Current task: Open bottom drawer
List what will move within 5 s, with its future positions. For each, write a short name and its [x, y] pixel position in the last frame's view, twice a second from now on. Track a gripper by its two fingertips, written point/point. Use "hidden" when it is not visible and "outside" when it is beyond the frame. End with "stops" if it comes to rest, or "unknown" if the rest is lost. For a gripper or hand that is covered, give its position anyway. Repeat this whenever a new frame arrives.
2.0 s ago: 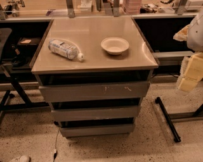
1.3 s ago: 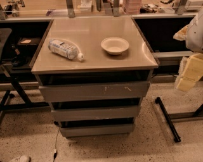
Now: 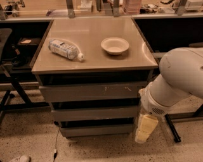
robot gripper with yellow fingers: [139, 142]/[139, 92] [134, 145]/[134, 96] [120, 153]/[121, 109] [112, 154]/[115, 113] [109, 154]/[113, 115] [105, 152]/[110, 117] [105, 151]/[110, 120] [103, 152]/[109, 123] [102, 153]/[108, 126] [102, 151]/[108, 126] [102, 150]/[108, 126]

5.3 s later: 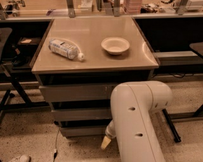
grey drawer: [97, 128] [97, 128] [97, 128] [97, 128] [98, 130] [98, 132] [98, 136] [99, 138] [99, 139] [99, 143] [99, 145]
robot gripper with yellow fingers: [102, 149]/[108, 125] [103, 146]/[109, 124] [103, 146]/[108, 125] [103, 147]/[108, 126] [103, 149]/[108, 128] [104, 154]/[109, 132] [105, 158]/[110, 137] [109, 161]/[113, 142] [112, 161]/[116, 145] [115, 161]/[119, 153] [117, 161]/[121, 155]

